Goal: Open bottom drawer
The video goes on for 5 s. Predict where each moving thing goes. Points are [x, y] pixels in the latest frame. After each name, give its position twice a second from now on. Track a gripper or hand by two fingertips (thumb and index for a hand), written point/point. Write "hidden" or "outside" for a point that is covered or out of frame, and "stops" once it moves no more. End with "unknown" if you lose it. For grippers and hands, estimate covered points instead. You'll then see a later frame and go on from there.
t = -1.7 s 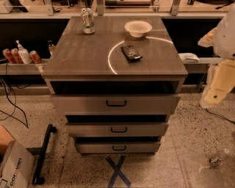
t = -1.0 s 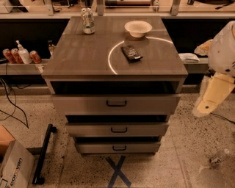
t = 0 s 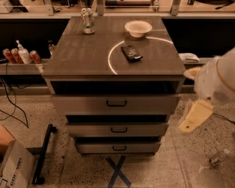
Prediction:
black power cable: [211, 101] [211, 101] [211, 101] [211, 101] [211, 101] [210, 100] [209, 98] [209, 98] [209, 97] [212, 97] [213, 98]
robot gripper with yellow fingers: [184, 74]/[181, 131] [173, 89]/[165, 140] [165, 103]/[154, 148] [159, 115]/[148, 155] [156, 120]/[144, 159] [152, 125]/[138, 163] [151, 131]/[136, 166] [152, 135]/[136, 168] [151, 138]/[137, 168] [150, 141]/[134, 170] [149, 143]/[133, 171]
human hand: outside outside outside outside outside outside outside outside outside [228, 56]/[230, 60] [219, 64]/[222, 69]

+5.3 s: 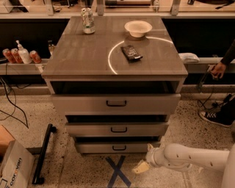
black power cable: [213, 98] [215, 101] [215, 102] [217, 101] [217, 101] [217, 101] [217, 101] [217, 100] stops
robot gripper with yellow fingers: [148, 144]/[133, 171] [147, 143]/[132, 168] [145, 140]/[131, 162] [145, 138]/[131, 157] [143, 139]/[130, 155] [141, 140]/[133, 151] [138, 144]/[134, 152] [137, 143]/[133, 153] [139, 143]/[131, 160] [141, 144]/[132, 166] [140, 149]/[134, 163]

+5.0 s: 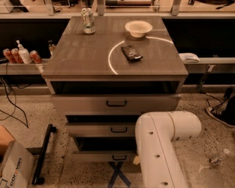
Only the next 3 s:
gray drawer with black handle: [117, 150] [117, 153] [117, 155] [117, 155] [117, 156] [117, 157] [117, 159]
robot gripper with yellow fingers: [140, 149]/[134, 163] [139, 155]/[135, 164] [139, 157]/[135, 167] [139, 158]/[135, 169] [138, 158]/[134, 174] [139, 160]/[133, 181] [139, 164]/[134, 180]

